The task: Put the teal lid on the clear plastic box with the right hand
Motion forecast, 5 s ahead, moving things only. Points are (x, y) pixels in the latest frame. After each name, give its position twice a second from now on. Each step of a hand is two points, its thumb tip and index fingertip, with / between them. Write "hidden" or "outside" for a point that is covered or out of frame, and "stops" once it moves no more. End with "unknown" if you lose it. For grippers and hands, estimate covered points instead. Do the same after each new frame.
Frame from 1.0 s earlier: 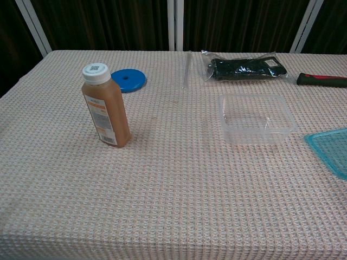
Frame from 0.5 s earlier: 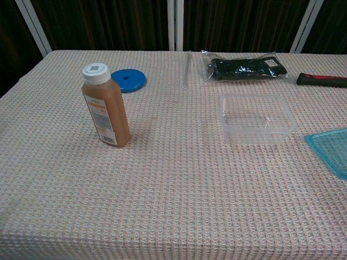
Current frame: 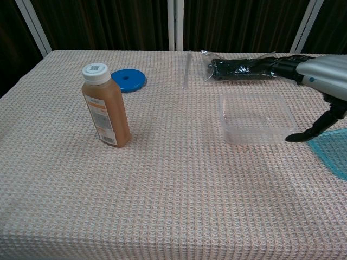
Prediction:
teal lid: (340, 151) (340, 151) (340, 151) (340, 151) (341, 150) (342, 149) (343, 146) (326, 124) (282, 92) (256, 93) (249, 97)
clear plastic box: (256, 119) (250, 110) (250, 108) stops
right robot hand: (286, 139)/(250, 67) (263, 124)/(230, 68) (316, 126)/(279, 60) (346, 171)/(329, 108) (346, 178)/(321, 118) (346, 178)/(319, 121) (346, 174)/(323, 124) (331, 151)/(307, 101) (291, 116)/(255, 71) (262, 114)/(229, 72) (254, 115)/(232, 87)

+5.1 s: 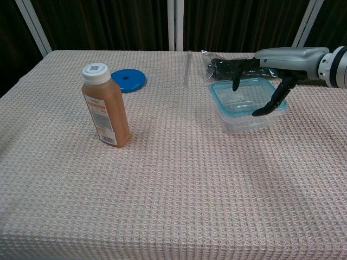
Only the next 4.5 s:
right robot hand: (253, 114)/(234, 90) (258, 103)/(241, 92) (264, 111)/(236, 80) (256, 122)/(215, 76) (249, 130)/(209, 80) (250, 130)/(211, 79) (269, 139)/(224, 83) (279, 155)/(231, 97) (283, 141)/(239, 81) (298, 120)/(259, 54)

